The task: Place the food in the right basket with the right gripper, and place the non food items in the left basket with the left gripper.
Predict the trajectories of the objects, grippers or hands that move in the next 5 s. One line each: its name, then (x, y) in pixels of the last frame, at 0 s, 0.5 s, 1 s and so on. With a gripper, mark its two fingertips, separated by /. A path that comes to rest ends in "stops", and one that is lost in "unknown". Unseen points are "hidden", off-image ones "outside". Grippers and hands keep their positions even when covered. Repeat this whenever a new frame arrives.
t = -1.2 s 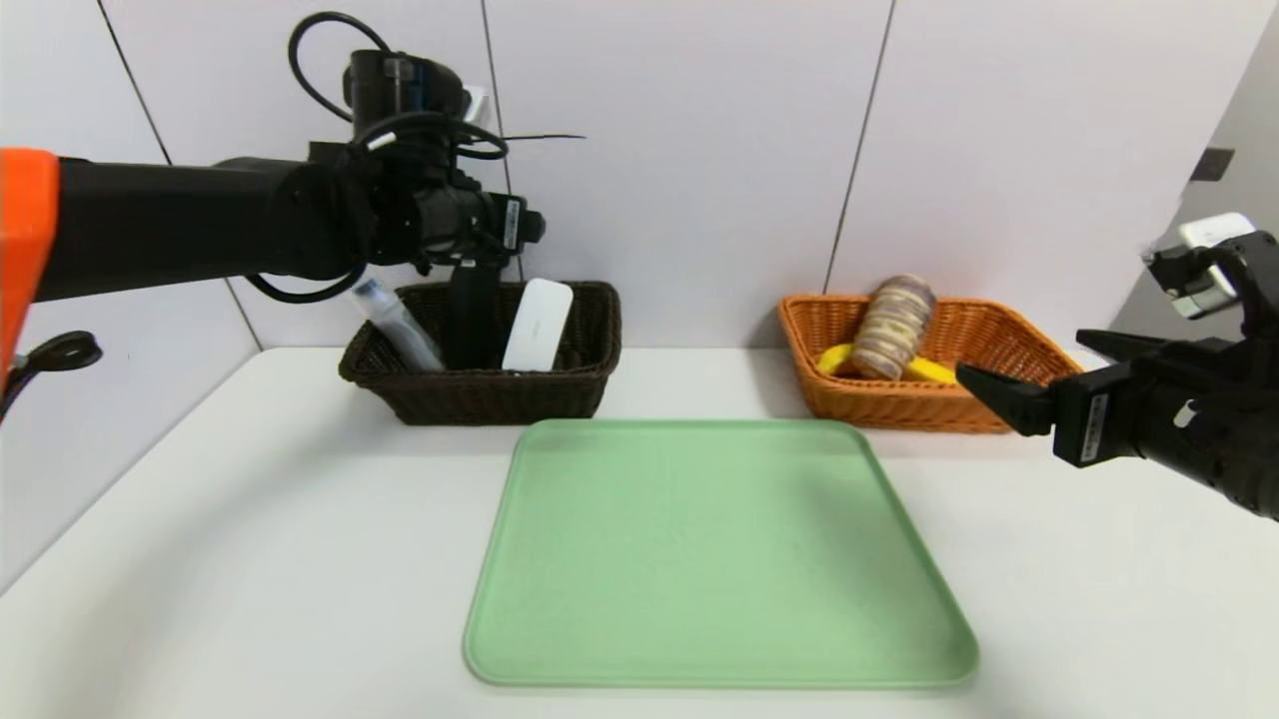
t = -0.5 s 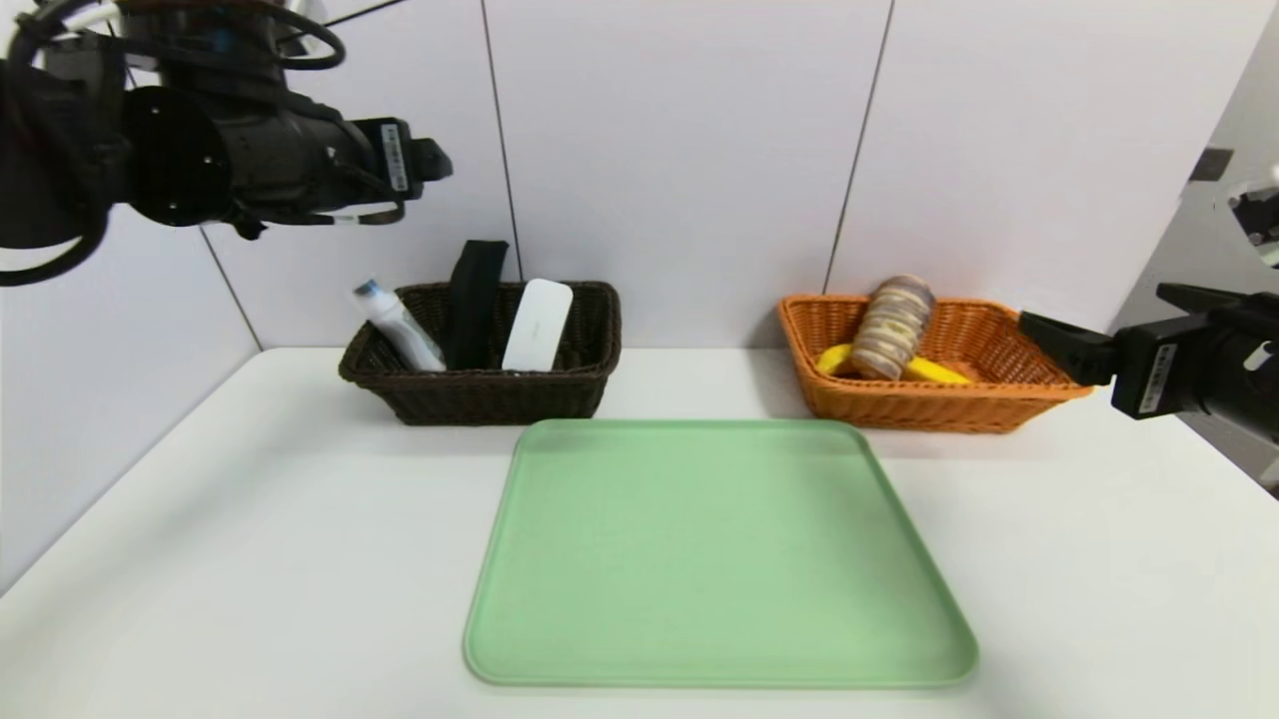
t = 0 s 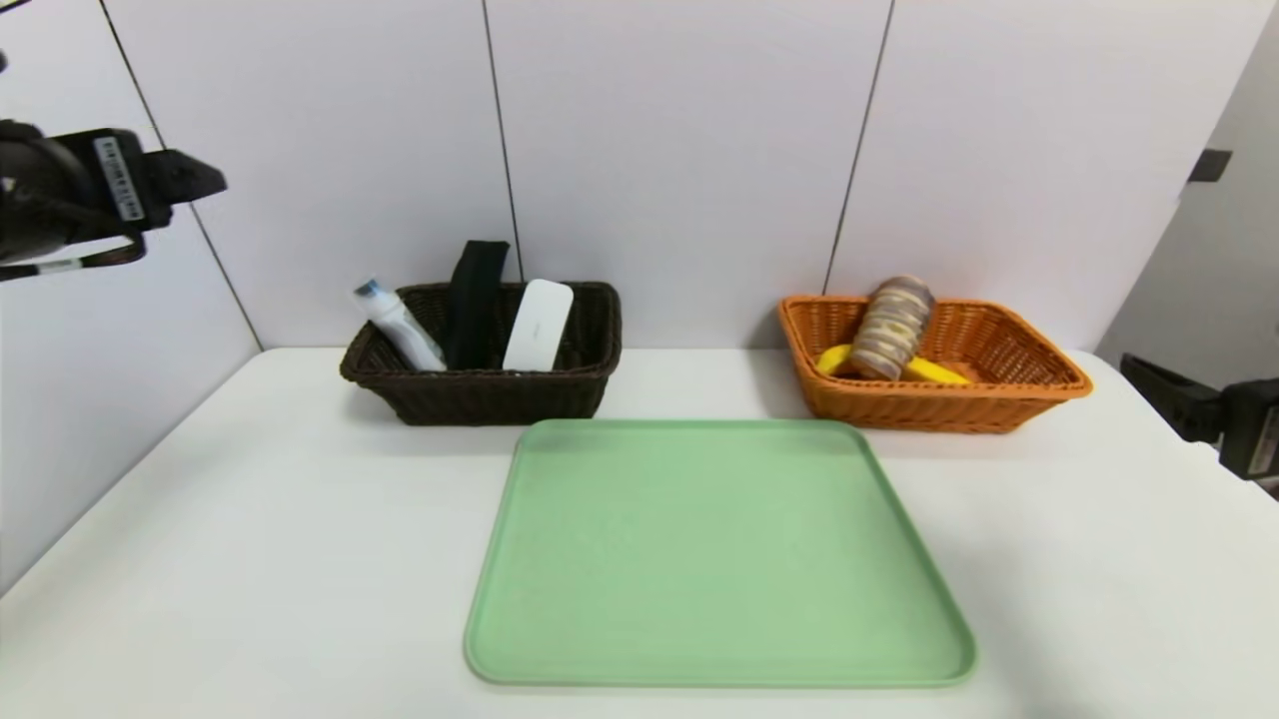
robot's left gripper: (79, 206)/(224, 182) outside/(36, 345) outside/(52, 587) outside/(56, 689) outside outside outside outside outside outside outside
robot's right gripper: (1129, 366)/outside (1194, 486)/outside (1261, 611)/outside outside outside outside outside outside outside outside outside

